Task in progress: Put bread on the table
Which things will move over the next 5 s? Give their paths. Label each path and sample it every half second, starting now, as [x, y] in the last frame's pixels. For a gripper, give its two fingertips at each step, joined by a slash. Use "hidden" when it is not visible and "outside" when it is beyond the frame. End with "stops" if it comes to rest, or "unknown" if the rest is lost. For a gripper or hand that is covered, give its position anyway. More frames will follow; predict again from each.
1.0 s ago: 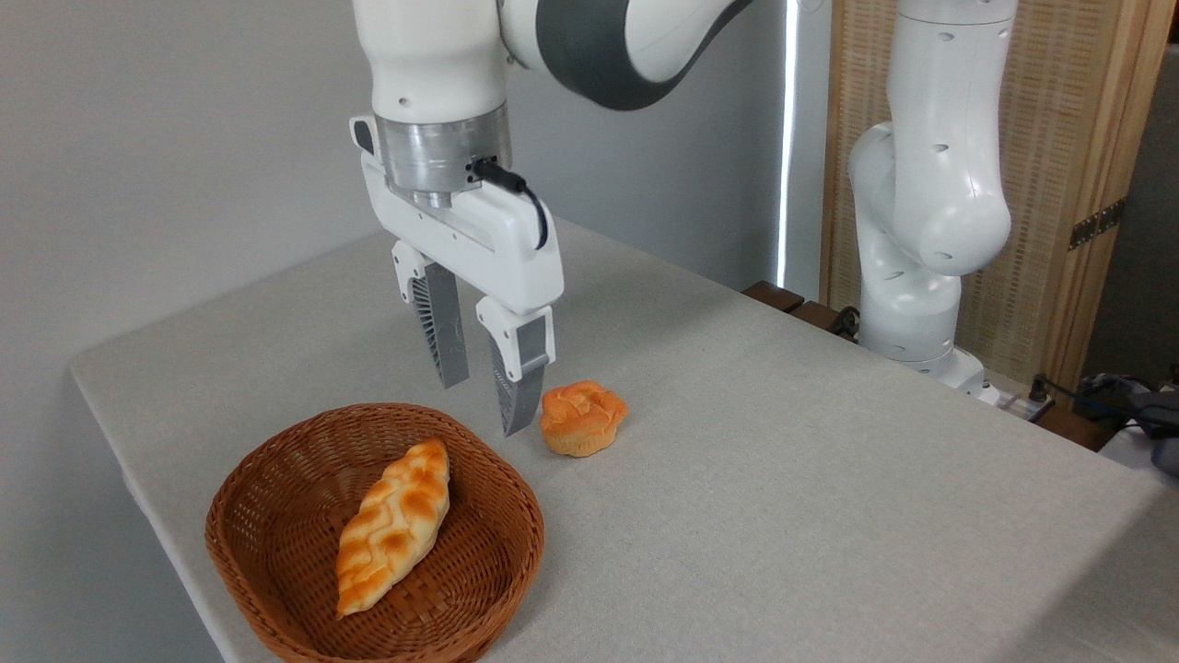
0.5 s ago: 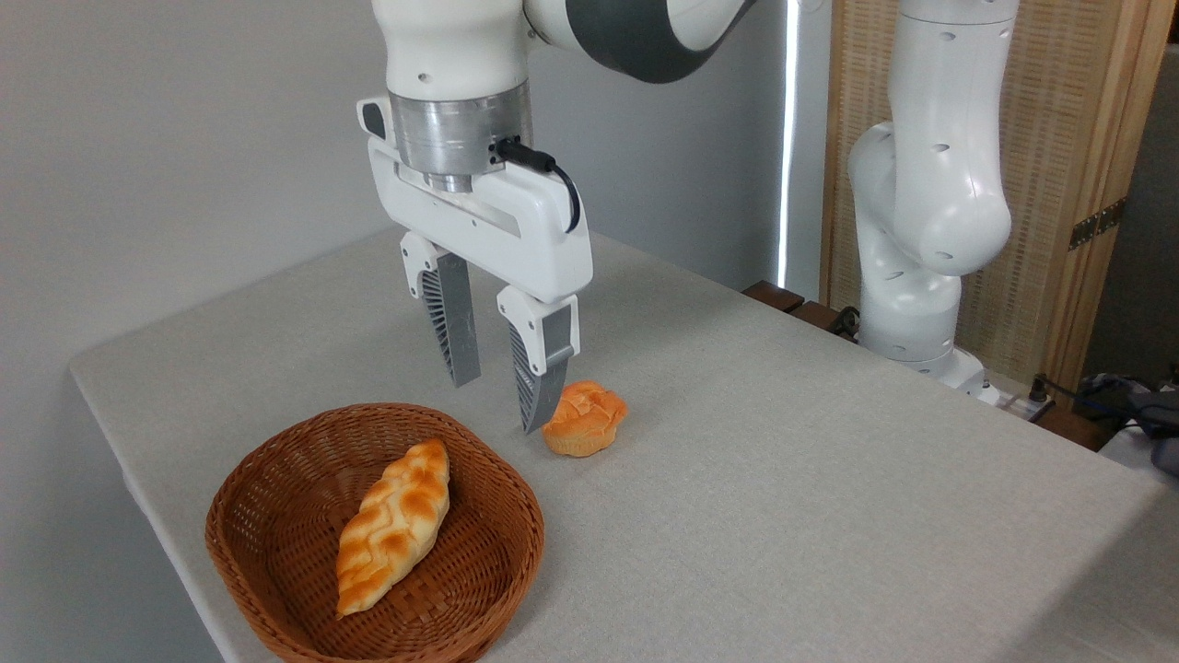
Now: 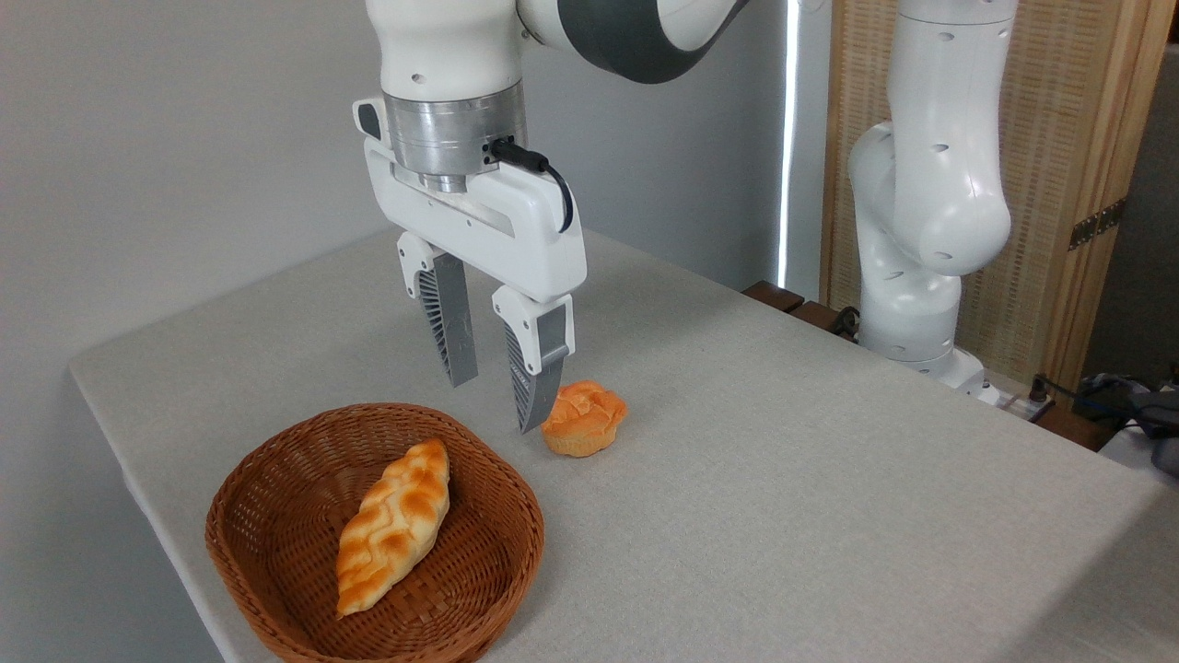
braided bread loaf: [394, 527] [394, 527] [394, 527] [393, 527] [387, 527] [380, 527] [335, 477] [488, 396] [617, 408] [628, 418] [637, 440]
robot gripper: [462, 383]/[527, 431] [448, 399]/[514, 448] [383, 461]/[449, 509] [352, 506]/[426, 548] [356, 506]/[421, 545] [367, 510]/[403, 534] [328, 462]/[363, 486] [479, 374]/[510, 400] [609, 395]/[638, 418] [621, 410]/[650, 432] [570, 383]/[610, 416]

